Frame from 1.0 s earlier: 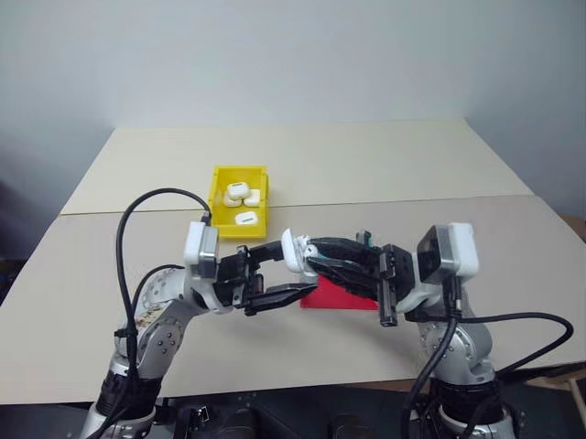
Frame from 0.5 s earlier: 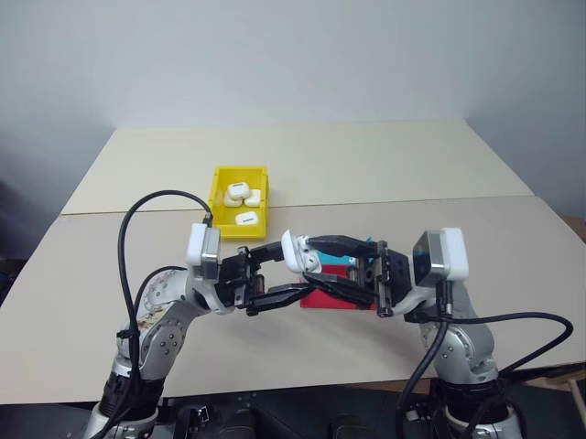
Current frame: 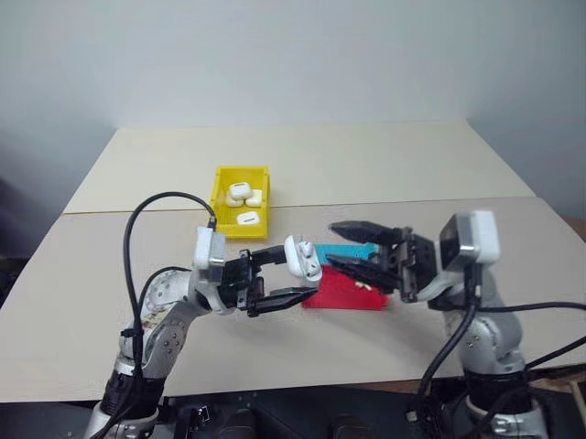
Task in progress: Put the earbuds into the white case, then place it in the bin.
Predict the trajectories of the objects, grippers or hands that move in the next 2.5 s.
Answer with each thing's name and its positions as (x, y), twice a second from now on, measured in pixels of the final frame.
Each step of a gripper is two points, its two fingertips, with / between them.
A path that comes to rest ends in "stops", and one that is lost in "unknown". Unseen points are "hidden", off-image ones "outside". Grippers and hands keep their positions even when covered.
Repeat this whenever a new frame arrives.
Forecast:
white earbud case: (303, 260) (325, 280) (331, 281) (320, 257) (254, 156) (250, 189)
white earbud: (313, 269) (334, 289) hidden hidden hidden hidden
left gripper: (299, 251)/(319, 290) (321, 265)/(332, 305) (324, 262)/(337, 300) (318, 243)/(327, 280) (242, 159)/(267, 164) (238, 183)/(263, 183)
right gripper: (329, 226)/(325, 257) (297, 229)/(298, 232) (297, 262)/(297, 267) (321, 223)/(323, 227) (342, 217)/(344, 220) (345, 219)/(347, 221)

